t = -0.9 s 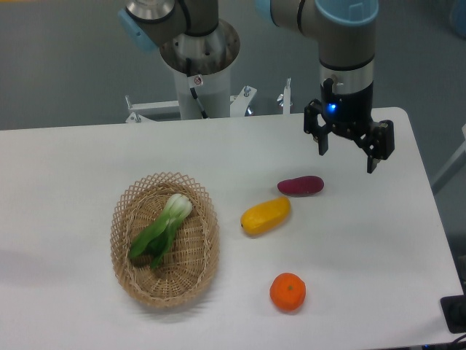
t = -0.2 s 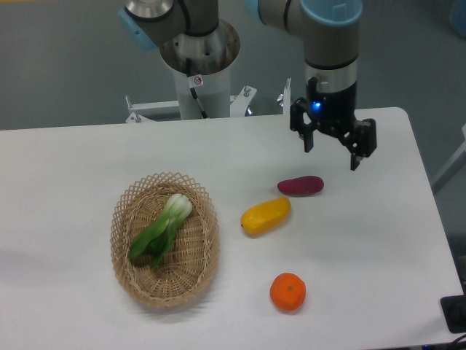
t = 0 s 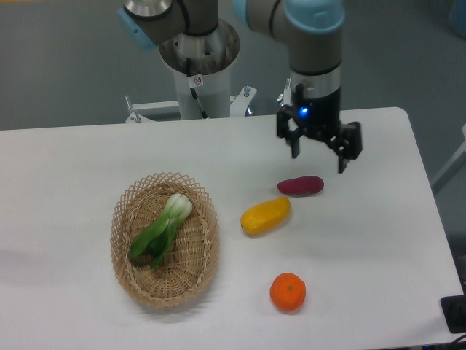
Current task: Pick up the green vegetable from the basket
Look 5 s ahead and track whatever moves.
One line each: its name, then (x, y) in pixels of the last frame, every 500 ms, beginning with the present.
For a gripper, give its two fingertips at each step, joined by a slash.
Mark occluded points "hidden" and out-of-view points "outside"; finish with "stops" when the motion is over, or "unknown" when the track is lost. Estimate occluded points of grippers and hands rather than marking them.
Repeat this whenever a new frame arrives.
green bok choy: (160, 230) (160, 230) (160, 230) (160, 230) (160, 230) (160, 230) (160, 230) (161, 229) (162, 229) (166, 233) (218, 238)
gripper: (339, 169)/(297, 156) (286, 204)/(243, 195) (220, 221)/(181, 207) (191, 226)/(156, 209) (186, 226)/(154, 209) (184, 227)/(153, 209) (183, 227)/(160, 215) (181, 226)/(166, 218) (179, 226)/(167, 219) (183, 229)/(170, 222) (233, 233)/(217, 228)

